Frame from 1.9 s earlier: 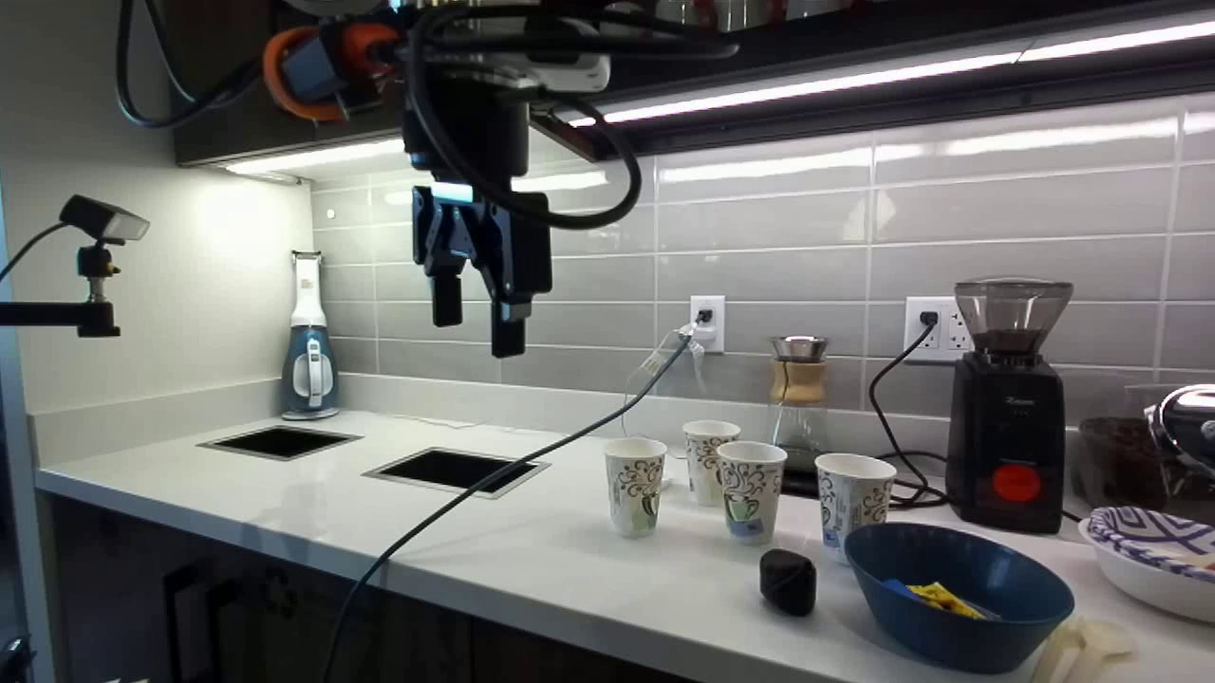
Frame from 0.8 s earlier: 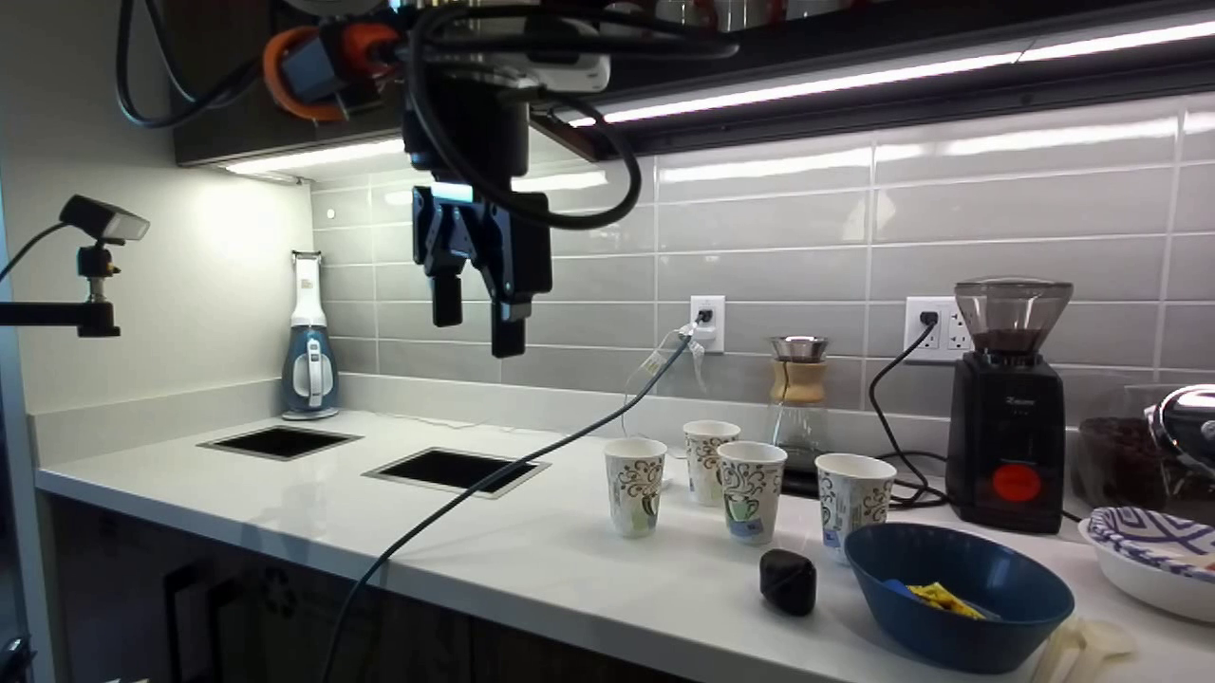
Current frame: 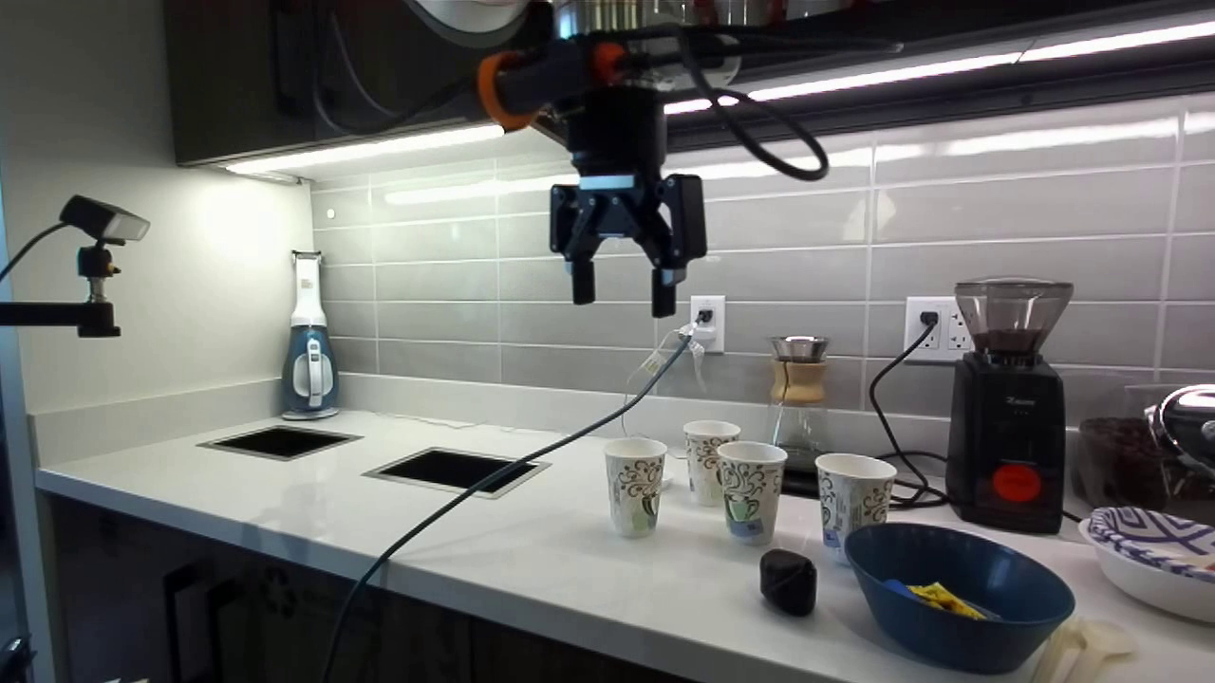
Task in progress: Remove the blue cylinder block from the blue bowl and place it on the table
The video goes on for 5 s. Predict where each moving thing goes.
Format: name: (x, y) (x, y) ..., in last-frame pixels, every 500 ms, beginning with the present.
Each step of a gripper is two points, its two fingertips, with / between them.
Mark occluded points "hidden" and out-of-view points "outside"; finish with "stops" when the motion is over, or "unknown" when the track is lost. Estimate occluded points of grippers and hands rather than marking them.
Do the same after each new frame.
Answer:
gripper: (663, 316)/(590, 305) (809, 350)/(728, 327) (914, 439)/(832, 402) (960, 486)/(875, 440) (950, 498)/(869, 452) (965, 558)/(885, 509) (990, 603)/(906, 550) (970, 630)/(889, 574) (961, 645)/(883, 587) (952, 643)/(898, 602) (956, 621)/(903, 582)

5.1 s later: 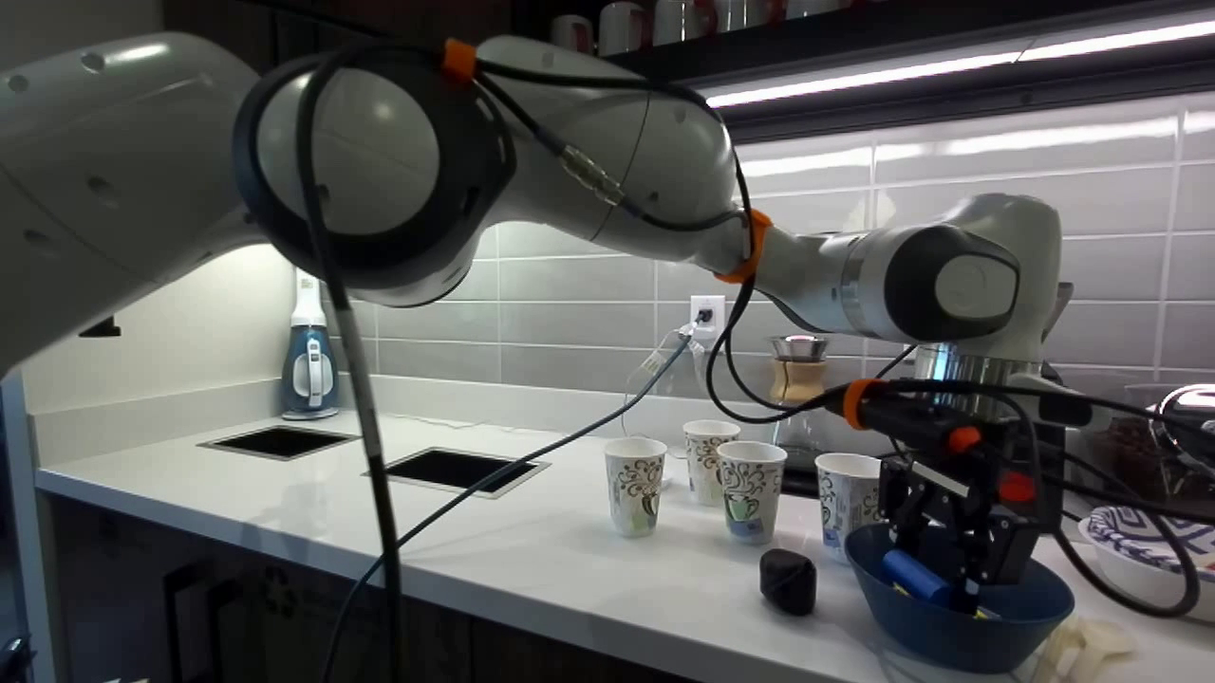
blue cylinder block: (919, 577) (915, 554) (871, 545) (835, 528) (777, 514) (730, 511) (719, 511) (708, 512) (730, 527) (754, 546) (763, 559)
dark blue bowl: (957, 596) (957, 596) (942, 594) (926, 592) stops
yellow candy packet: (944, 601) (940, 600) (924, 598) (909, 596) stops
gripper: (959, 616)/(905, 578) (963, 586)/(907, 550) (897, 580)/(845, 548) (879, 550)/(828, 522) (829, 521)/(775, 501) (764, 524)/(712, 508) (766, 523)/(713, 510) (733, 512)/(685, 510) (759, 529)/(707, 528) (786, 549)/(733, 550) (790, 538)/(728, 541)

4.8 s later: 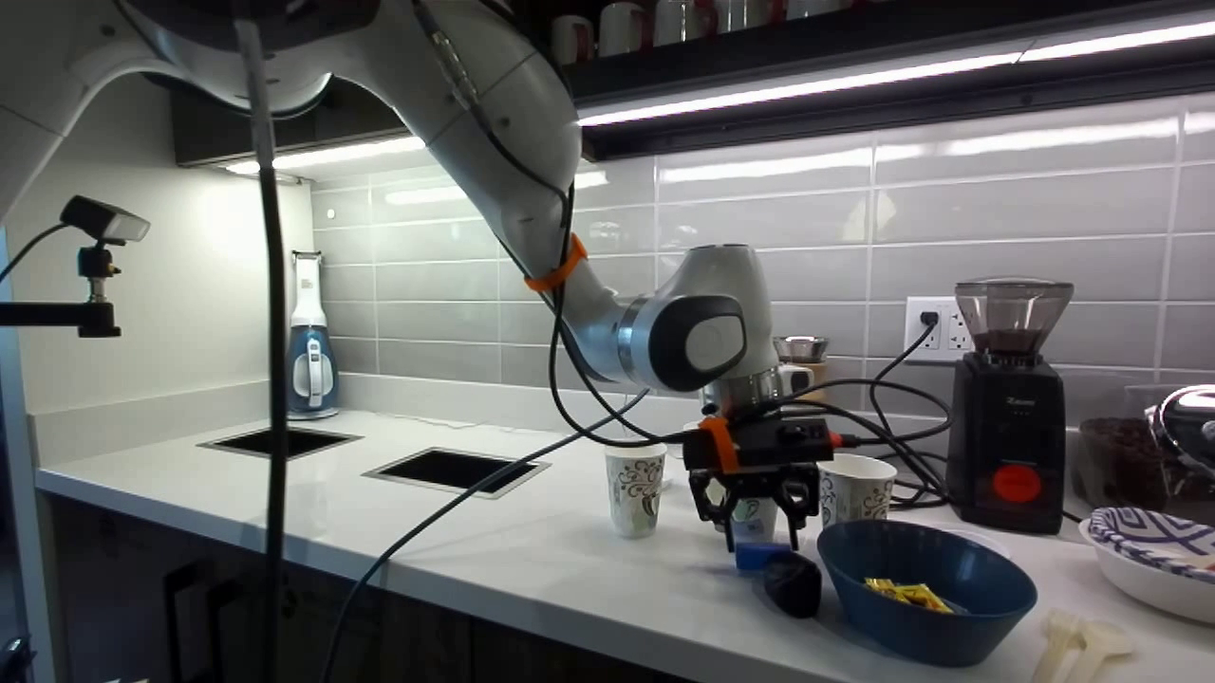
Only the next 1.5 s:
gripper: (790, 546)/(733, 548) (792, 522)/(718, 526) (767, 474)/(689, 468) (764, 365)/(688, 353)

